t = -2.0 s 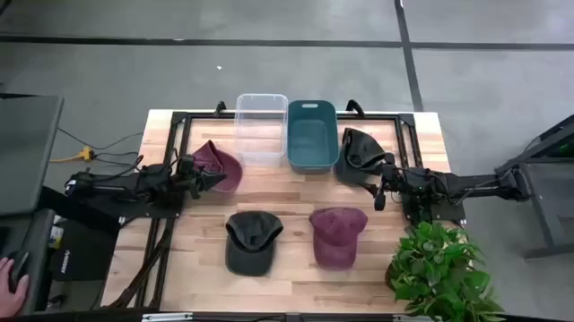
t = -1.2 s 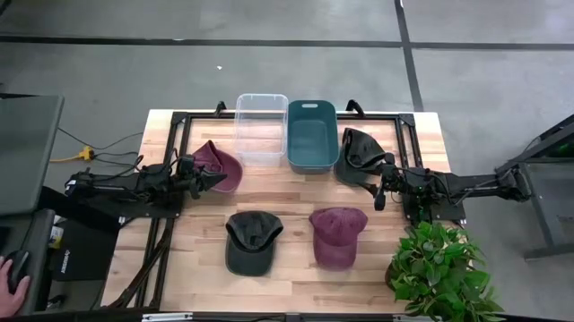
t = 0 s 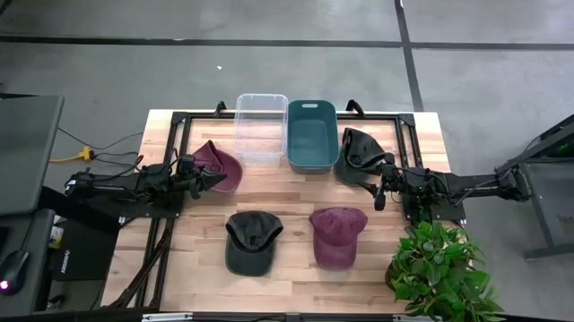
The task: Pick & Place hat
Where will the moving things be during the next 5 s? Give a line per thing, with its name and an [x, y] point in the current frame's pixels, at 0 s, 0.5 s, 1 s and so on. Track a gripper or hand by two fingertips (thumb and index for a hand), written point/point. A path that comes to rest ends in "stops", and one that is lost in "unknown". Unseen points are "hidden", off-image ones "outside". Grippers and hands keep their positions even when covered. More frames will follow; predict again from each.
robot's left gripper: [227, 177]/[227, 177] [227, 174]/[227, 174] [226, 172]/[226, 172] [221, 167]/[221, 167] [220, 163]/[219, 164] [213, 160]/[208, 163] [221, 164]/[219, 172] [233, 156]/[237, 167] [223, 162]/[227, 173] [213, 176]/[219, 185] [216, 182]/[220, 192]

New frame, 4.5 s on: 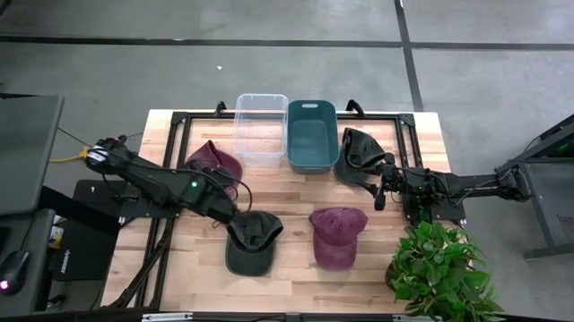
robot's left gripper: [213, 176]/[219, 185] [216, 182]/[220, 192] [215, 187]/[220, 200] [206, 178]/[215, 194] [199, 174]/[208, 189] [202, 169]/[210, 185] [198, 170]/[207, 186] [196, 172]/[208, 186] [196, 172]/[208, 186] [199, 176]/[204, 182] [203, 184]/[203, 185]

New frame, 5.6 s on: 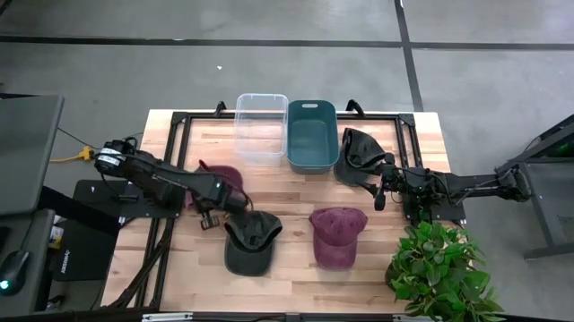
maroon baseball cap: [215, 186] [231, 193] [230, 191] [229, 184] [225, 167] [231, 150] [242, 132] [254, 119] [267, 129] [271, 124] [266, 117]
robot's left gripper: [201, 204]/[201, 204] [213, 209]/[213, 209] [211, 206]/[211, 206] [206, 200]/[206, 200] [209, 193]/[209, 193] [222, 174]/[222, 174] [235, 155]/[235, 155] [234, 140]/[234, 140] [236, 129]/[236, 129] [243, 116]/[243, 116] [238, 106]/[238, 106]

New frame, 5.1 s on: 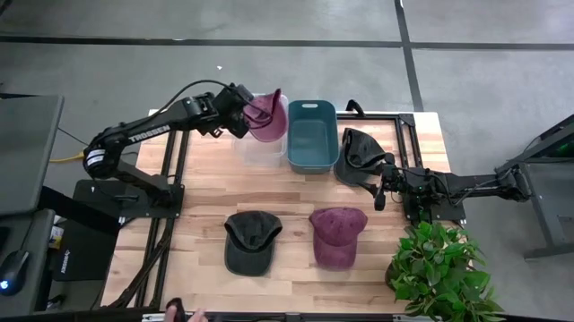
maroon baseball cap: [265, 116] [267, 119] [269, 121] [273, 122] [273, 123] [267, 129] [265, 132] stops
hand on the right: [172, 308]/[200, 310] [190, 293]/[214, 297] [199, 285]/[222, 290] [193, 285]/[211, 290] [186, 289]/[209, 288] [177, 296]/[208, 291] outside outside outside outside outside
robot's left gripper: [238, 106]/[238, 106] [242, 109]/[242, 109] [244, 110]/[244, 110] [247, 111]/[247, 111] [250, 107]/[245, 117] [246, 104]/[240, 115] [249, 106]/[244, 118] [239, 126]/[239, 141] [215, 151]/[216, 167] [216, 162]/[216, 177] [219, 163]/[219, 177]

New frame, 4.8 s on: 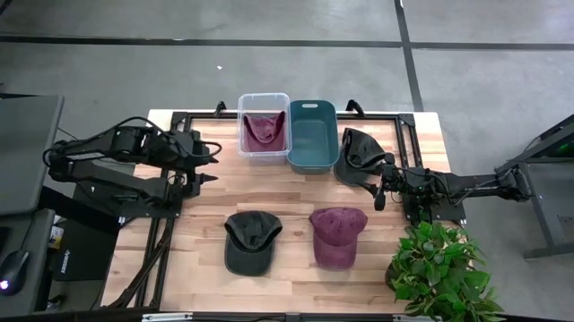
robot's left gripper: [218, 163]/[218, 177] [222, 164]/[223, 178] [229, 167]/[230, 181] [237, 167]/[237, 181] [237, 169]/[240, 182] [233, 167]/[236, 178] [225, 164]/[230, 171] [224, 168]/[228, 176] [223, 172]/[227, 179] stops
robot's right gripper: [355, 182]/[358, 171] [359, 169]/[365, 159] [356, 177]/[359, 169] [355, 196]/[355, 190] [362, 199]/[364, 193] [359, 204]/[363, 196] [357, 208]/[360, 202] [355, 205]/[358, 200] [350, 215]/[352, 210] [344, 226]/[345, 221] [342, 226]/[342, 224]

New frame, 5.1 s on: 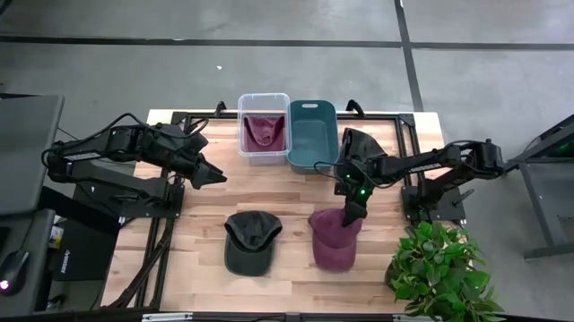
maroon baseball cap: [335, 239] [335, 237] [337, 224] [333, 207] [316, 164] [303, 136] [295, 119] [299, 100] [303, 89] [300, 91] [297, 94]
robot's left gripper: [222, 173]/[227, 179] [226, 176]/[232, 181] [229, 177]/[235, 181] [233, 175]/[238, 179] [233, 172]/[239, 176] [247, 162]/[251, 168] [260, 147]/[266, 158] [268, 123]/[276, 137] [277, 111]/[286, 124] [285, 112]/[294, 124] [286, 107]/[295, 118]
robot's right gripper: [342, 226]/[342, 224] [343, 225]/[343, 225] [345, 221]/[345, 221] [341, 208]/[341, 208] [319, 167]/[319, 167] [306, 134]/[306, 134] [294, 106]/[294, 106] [299, 85]/[299, 85] [304, 71]/[304, 71] [300, 74]/[300, 74] [296, 78]/[296, 78]

